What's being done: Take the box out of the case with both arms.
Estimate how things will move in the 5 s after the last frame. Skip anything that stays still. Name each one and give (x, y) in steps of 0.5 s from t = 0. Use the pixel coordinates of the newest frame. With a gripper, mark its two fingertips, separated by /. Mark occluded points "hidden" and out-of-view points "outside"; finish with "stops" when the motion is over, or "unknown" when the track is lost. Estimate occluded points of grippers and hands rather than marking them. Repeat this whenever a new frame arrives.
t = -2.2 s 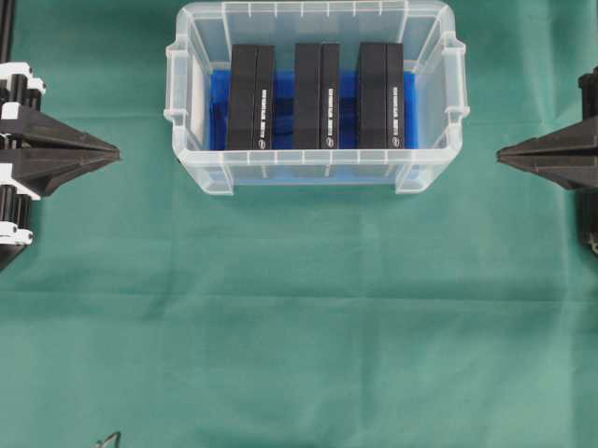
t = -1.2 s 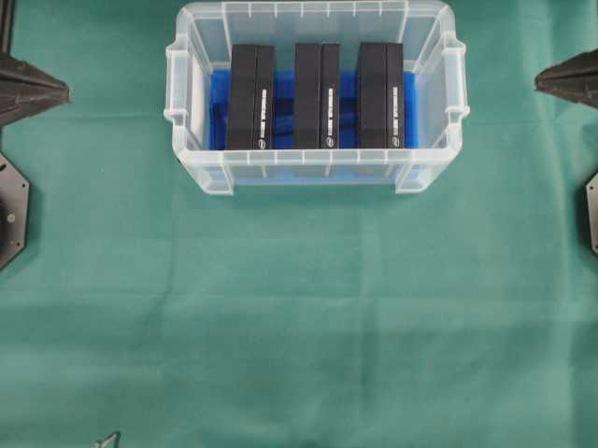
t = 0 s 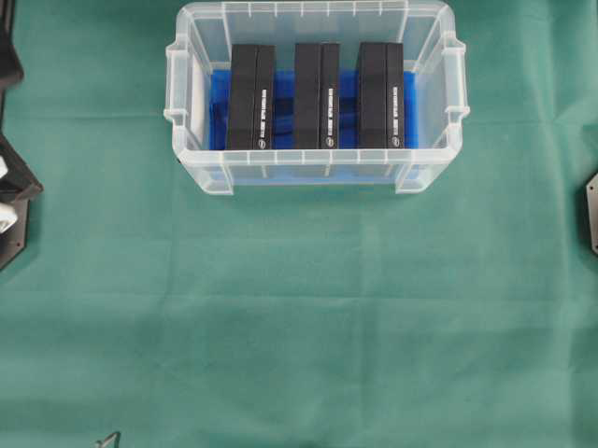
robot's left gripper: (32, 183)/(35, 188) (10, 175)/(17, 176) (20, 110)/(26, 110) (30, 73)/(37, 74) (8, 76)/(83, 85) (7, 82)/(84, 86) (40, 77)/(122, 80) (142, 58)/(222, 61) (192, 52)/(269, 49) (217, 50)/(291, 49) (220, 47)/(294, 48)
robot's right gripper: outside outside outside (596, 44)/outside (567, 49)/outside (566, 46)/outside (504, 31)/(579, 30) (402, 40)/(476, 32) (361, 34)/(432, 33) (356, 41)/(427, 40) (355, 43)/(426, 41)

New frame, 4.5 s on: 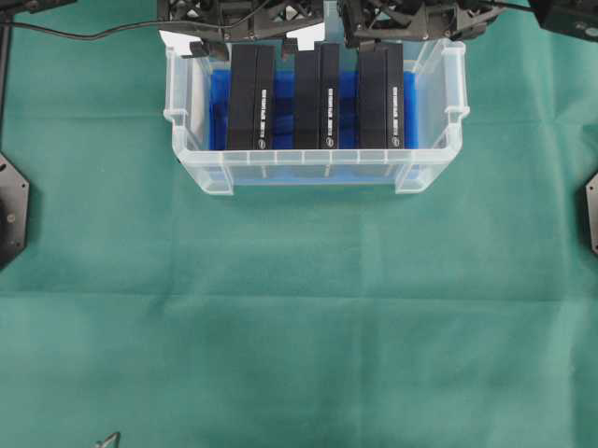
robot's left gripper: (217, 50)/(291, 49) (220, 47)/(294, 48) (219, 46)/(293, 47) (219, 45)/(293, 47) (218, 45)/(292, 48) (215, 59)/(286, 62) (221, 71)/(289, 73) (212, 80)/(278, 83) (210, 86)/(275, 89) (212, 88)/(272, 91) (224, 93)/(270, 95)
robot's right gripper: (356, 41)/(427, 40) (356, 43)/(426, 41) (355, 44)/(426, 43) (355, 45)/(426, 45) (355, 45)/(426, 45) (362, 57)/(432, 58) (357, 73)/(424, 74) (353, 83)/(418, 83) (353, 88)/(418, 89) (355, 92)/(418, 94) (362, 96)/(405, 97)

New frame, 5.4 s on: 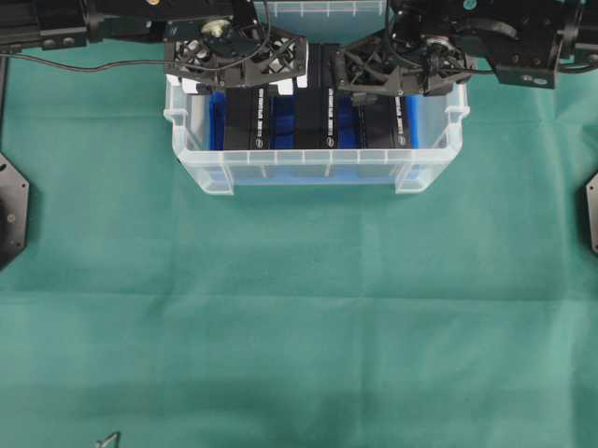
black camera box: (249, 101) (249, 101) (250, 99) (254, 85) (249, 65) (247, 47) (250, 43) (250, 44) (250, 43) (250, 43) (251, 64)
black camera box: (382, 100) (383, 100) (387, 98) (389, 82) (399, 58) (402, 40) (402, 37) (402, 38) (402, 38) (402, 38) (402, 60)
robot's left gripper: (228, 93)/(274, 94) (230, 92)/(276, 93) (227, 87)/(275, 88) (232, 58)/(284, 58) (217, 14)/(277, 13) outside outside outside outside outside outside/(283, 3)
robot's right gripper: (362, 96)/(406, 97) (364, 96)/(408, 99) (368, 88)/(414, 91) (377, 46)/(428, 50) (377, 12)/(434, 14) outside outside outside outside outside (375, 4)/(436, 5)

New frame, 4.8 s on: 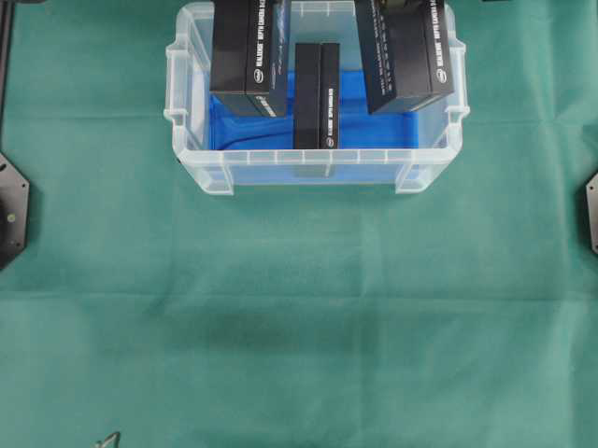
black camera box: (250, 43) (252, 96) (254, 194) (239, 287) (237, 289) (236, 289) (236, 289) (228, 287) (225, 285) (238, 303) (248, 325)
black camera box: (402, 38) (402, 95) (410, 192) (431, 293) (428, 299) (427, 301) (426, 300) (426, 292) (415, 297) (397, 311) (385, 317)
robot's left gripper: outside (225, 47)/(289, 55) (219, 169)/(285, 172) (200, 265)/(268, 265) (197, 265)/(265, 266) (197, 262)/(265, 264) (198, 262)/(265, 264) (197, 261)/(264, 263) (200, 268)/(260, 269) (195, 295)/(248, 293) (216, 311)/(266, 312)
robot's right gripper: outside (378, 57)/(441, 56) (386, 171)/(450, 163) (409, 271)/(475, 261) (405, 278)/(471, 269) (405, 276)/(470, 268) (404, 275)/(470, 267) (403, 270)/(468, 262) (394, 267)/(454, 260) (372, 302)/(421, 299) (368, 302)/(415, 298)

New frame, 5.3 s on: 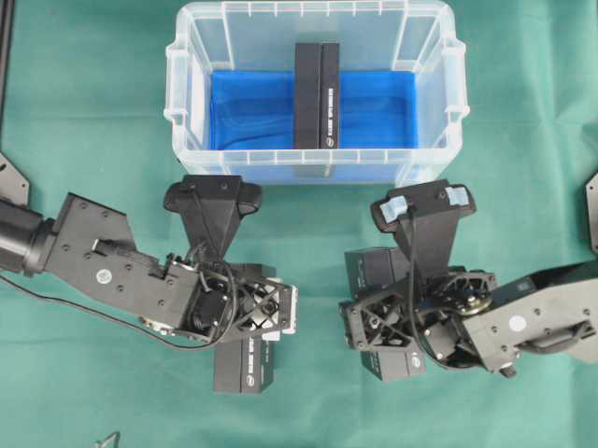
robot's left gripper: (214, 313)/(264, 316) (210, 314)/(277, 320) (213, 314)/(282, 320) (205, 283)/(282, 295) (186, 255)/(272, 268) (186, 252)/(272, 265) (185, 252)/(271, 265) (111, 249)/(198, 261) (25, 246)/(112, 254) (19, 246)/(105, 253) (23, 221)/(109, 226)
robot's right gripper: (368, 298)/(415, 294) (358, 296)/(427, 291) (354, 300)/(421, 296) (357, 283)/(435, 274) (368, 258)/(453, 243) (369, 257)/(455, 243) (378, 260)/(463, 244) (472, 261)/(561, 243) (548, 232)/outside (545, 233)/outside (547, 208)/outside

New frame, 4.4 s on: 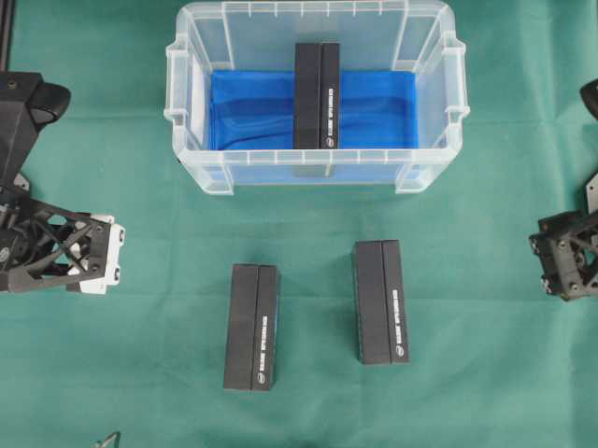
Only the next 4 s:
robot's left gripper: (19, 246)/(104, 253) (23, 235)/(109, 241) (23, 158)/(107, 163) (24, 117)/(106, 121) (32, 117)/(112, 120) stops
robot's right gripper: (545, 233)/outside (545, 228)/outside (563, 121)/outside (554, 64)/outside (553, 69)/outside stops

